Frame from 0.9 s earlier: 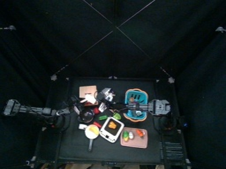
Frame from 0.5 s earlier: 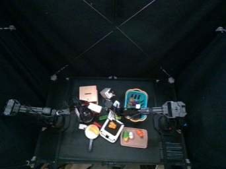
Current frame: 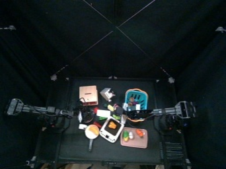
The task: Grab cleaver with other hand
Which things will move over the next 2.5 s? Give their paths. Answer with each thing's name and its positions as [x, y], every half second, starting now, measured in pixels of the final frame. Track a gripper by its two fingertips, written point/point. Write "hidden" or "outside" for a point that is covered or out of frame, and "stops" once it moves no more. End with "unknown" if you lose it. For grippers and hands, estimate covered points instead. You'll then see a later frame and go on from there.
toy cleaver with white blade: [107, 114] [113, 116] [115, 116] stops
robot's left gripper: [93, 111]/[94, 117] [97, 114]/[99, 119] [103, 116]/[103, 118] [105, 114]/[105, 116] stops
robot's right gripper: [113, 115]/[114, 112] [121, 117]/[121, 113] stops

